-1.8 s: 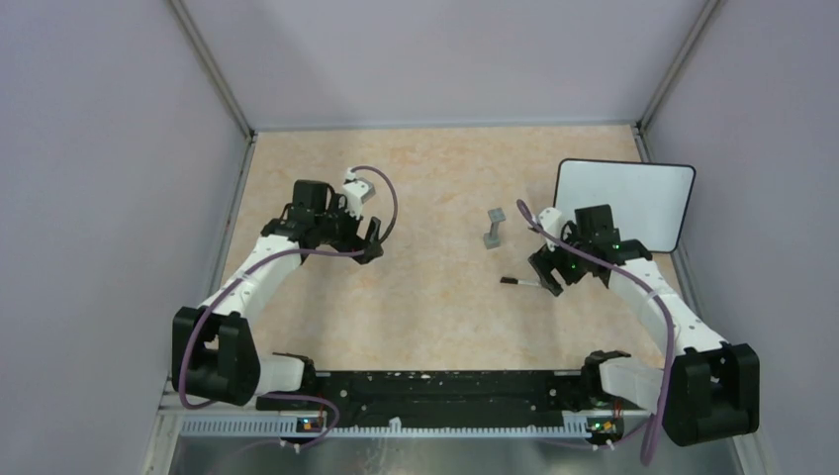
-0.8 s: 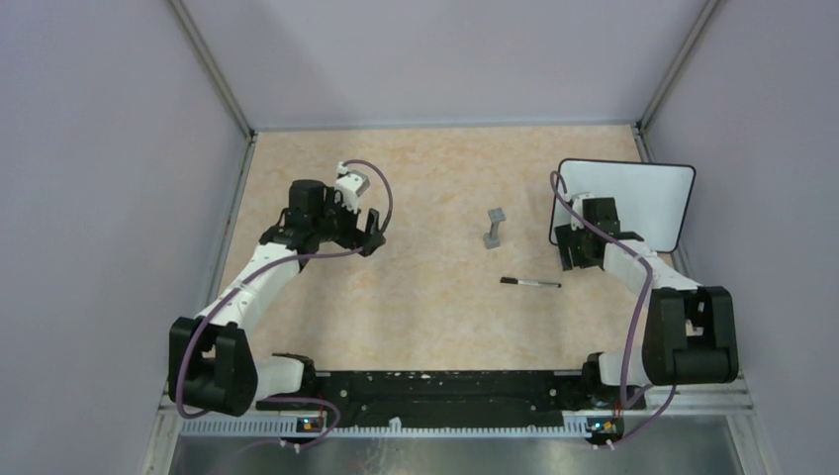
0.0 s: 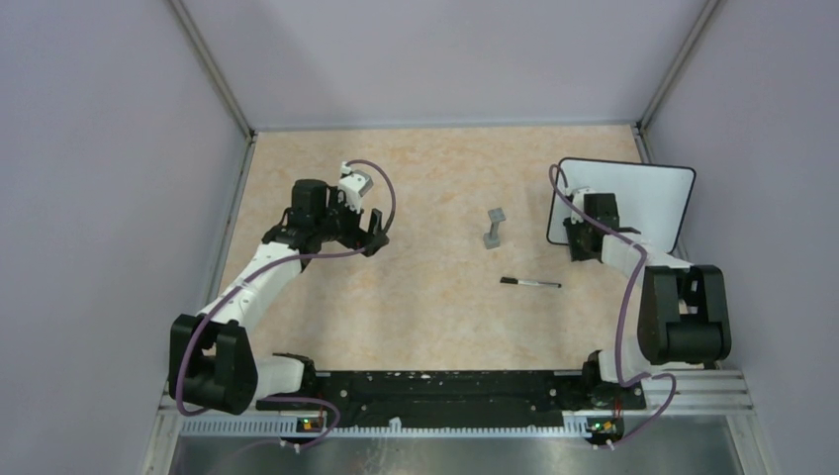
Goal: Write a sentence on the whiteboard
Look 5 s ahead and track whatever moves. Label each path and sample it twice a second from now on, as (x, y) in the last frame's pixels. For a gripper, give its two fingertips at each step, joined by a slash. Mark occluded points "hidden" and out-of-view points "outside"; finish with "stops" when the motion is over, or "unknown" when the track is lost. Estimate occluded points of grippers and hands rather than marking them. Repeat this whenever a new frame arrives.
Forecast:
black-framed whiteboard: (621, 206) (581, 207) (543, 209) (517, 211) (483, 222) (450, 236) (442, 244) stops
grey plastic post: (494, 228) (489, 230) (478, 235) (445, 253) (424, 264) (401, 275) (395, 279) stops
robot's left gripper: (362, 223)/(388, 239) (359, 223)/(386, 239) (358, 224)/(385, 239) (356, 225)/(383, 239) (345, 213)/(376, 226) (319, 200)/(354, 206) stops
robot's right gripper: (573, 253)/(581, 252) (562, 255)/(564, 254) (540, 265)/(542, 263) (517, 265)/(519, 264) (485, 271)/(487, 270) (460, 291)/(462, 289) (446, 321)/(459, 298) (491, 268)/(506, 253) (491, 259)/(501, 249) (491, 256)/(495, 251) (501, 267)/(501, 267)

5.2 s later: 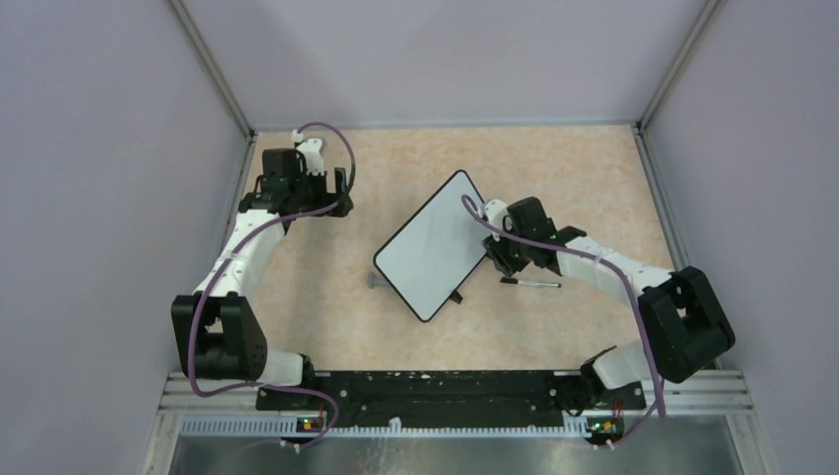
black-framed whiteboard: (442, 245) (442, 245) (442, 245) (446, 256) (450, 266) (450, 273) stops
white marker pen: (531, 282) (531, 282) (531, 282) (531, 283) (531, 285) (533, 287) (534, 289) (535, 292) (536, 295) (525, 273) (497, 269)
black marker cap: (509, 279) (509, 279) (509, 279) (509, 282) (510, 288) (512, 291) (513, 294) (513, 295) (514, 295) (503, 268) (475, 257)
robot's left gripper: (319, 203)/(351, 205) (320, 199)/(353, 201) (320, 199)/(353, 201) (321, 200)/(353, 202) (321, 202)/(354, 204) (322, 202)/(354, 204) (330, 201)/(360, 207) (334, 204)/(363, 212) (336, 206)/(364, 214) (343, 201)/(369, 213) (407, 200)/(415, 230)
robot's right gripper: (497, 266)/(507, 257) (489, 260)/(499, 250) (491, 254)/(492, 252) (503, 273)/(504, 272) (504, 282)/(505, 281) (505, 298)/(521, 275) (527, 288)/(532, 263) (527, 291)/(527, 276) (533, 295)/(532, 293) (523, 274)/(523, 273) (495, 264)/(495, 263)

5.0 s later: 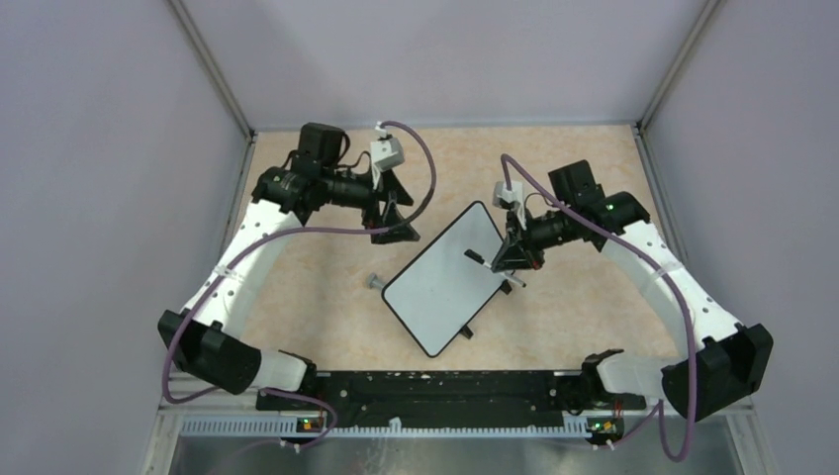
white marker pen: (496, 269) (482, 277) (473, 276) (465, 260) (458, 245) (462, 212) (467, 196) (469, 188) (472, 192) (471, 191) (465, 190)
black marker cap: (473, 256) (460, 264) (451, 263) (441, 250) (432, 237) (434, 208) (435, 194) (437, 188) (440, 190) (438, 190) (432, 190)
robot's left gripper: (414, 204)/(419, 235) (448, 245)/(446, 276) (453, 255)/(447, 283) (452, 269)/(452, 271) (431, 236)/(431, 236) (431, 206)/(432, 206) (431, 190)/(431, 190) (434, 186)/(434, 186) (439, 189)/(439, 190) (439, 191)/(439, 192) (430, 191)/(430, 191)
robot's right gripper: (492, 267)/(492, 266) (477, 276)/(477, 275) (469, 279)/(469, 278) (468, 281)/(468, 280) (472, 246)/(478, 227) (464, 217)/(468, 209) (461, 197)/(463, 196) stops

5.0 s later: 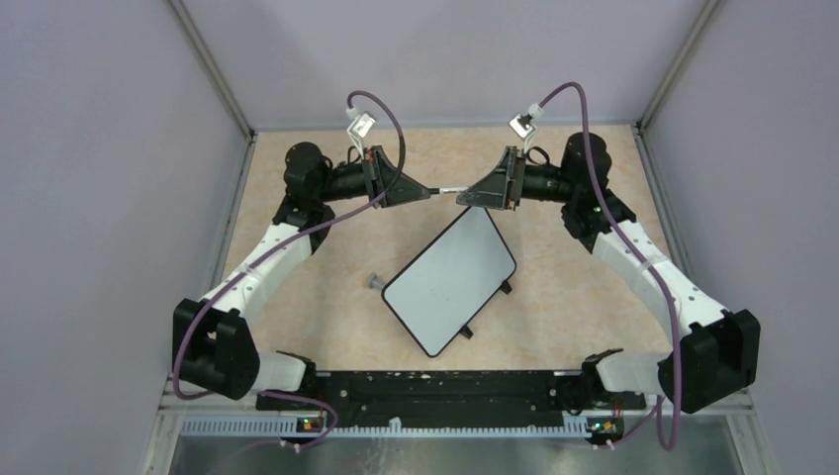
white marker pen: (464, 190) (471, 201) (471, 202) (485, 190) (494, 205) (499, 213) stops
black marker cap: (431, 190) (439, 199) (439, 201) (394, 183) (348, 193) (338, 249) hidden hidden hidden hidden hidden
grey plastic post: (393, 289) (393, 289) (393, 289) (393, 289) (393, 289) (393, 289) (394, 285) (396, 282) (397, 278) (398, 274) (399, 270)
robot's left gripper: (430, 191)/(430, 191) (437, 200)/(437, 200) (438, 202)/(438, 202) (407, 188)/(407, 189) (340, 183)/(341, 183) (337, 254)/(338, 254) (336, 258)/(342, 259) (341, 244)/(346, 246) (373, 282)/(374, 283) (389, 295)/(392, 296) (395, 273)/(401, 274)
robot's right gripper: (457, 198)/(460, 198) (456, 200)/(458, 200) (457, 203)/(457, 203) (473, 194)/(474, 194) (492, 204)/(493, 203) (495, 214)/(496, 213) (495, 218)/(496, 217) (495, 218)/(496, 217) (495, 219)/(496, 218) (496, 221)/(497, 221) (496, 213)/(497, 213)

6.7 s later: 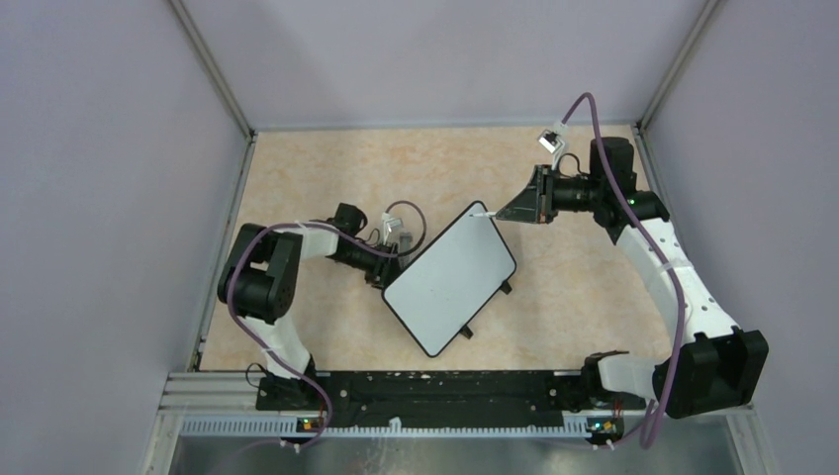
black-framed whiteboard: (451, 278) (451, 278) (451, 278) (460, 276) (461, 276) (461, 276) (465, 273) (464, 272) (471, 278) stops
white marker pen: (501, 214) (501, 215) (501, 215) (504, 226) (500, 247) (485, 262) (471, 266) (470, 269) (469, 271) (466, 271) (456, 269)
grey plastic post: (404, 257) (405, 243) (406, 241) (410, 235) stops
robot's left gripper: (406, 293)/(411, 292) (406, 288)/(412, 288) (413, 302)/(418, 301) (427, 291)/(431, 291) (408, 265)/(415, 266) (380, 244)/(388, 252) (403, 261)/(405, 267) (411, 260)/(413, 265) (419, 256)/(419, 256) (423, 253)/(424, 255) (409, 252)/(410, 255)
robot's right gripper: (498, 214)/(499, 214) (499, 215)/(500, 215) (499, 216)/(500, 216) (502, 226)/(503, 225) (494, 250)/(495, 248) (479, 264)/(480, 262) (465, 266)/(466, 263) (463, 268)/(463, 264) (464, 271)/(464, 268) (464, 271)/(465, 268) (448, 268)/(449, 264)

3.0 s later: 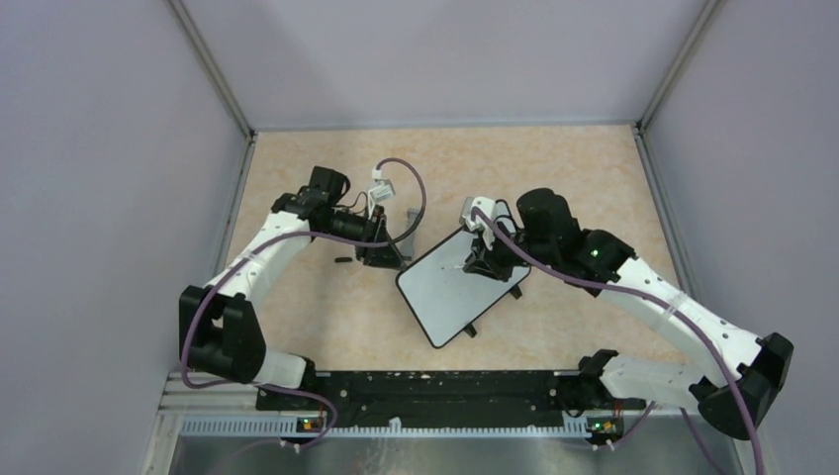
white marker pen: (471, 266) (470, 269) (469, 271) (466, 271) (456, 268) (443, 268) (441, 266) (439, 265) (436, 263) (432, 265) (432, 272)
robot's left gripper: (404, 261)/(406, 267) (411, 260)/(413, 265) (419, 255)/(419, 255) (422, 253)/(424, 256) (409, 252)/(410, 255) stops
robot's right gripper: (464, 266)/(465, 263) (463, 268)/(464, 264) (464, 271)/(464, 268) (464, 271)/(465, 267) (448, 267)/(449, 264) (437, 270)/(438, 267) (435, 267)/(436, 264) (436, 265)/(437, 262) (433, 262)/(434, 258) (427, 264)/(428, 260) (426, 269)/(427, 265)

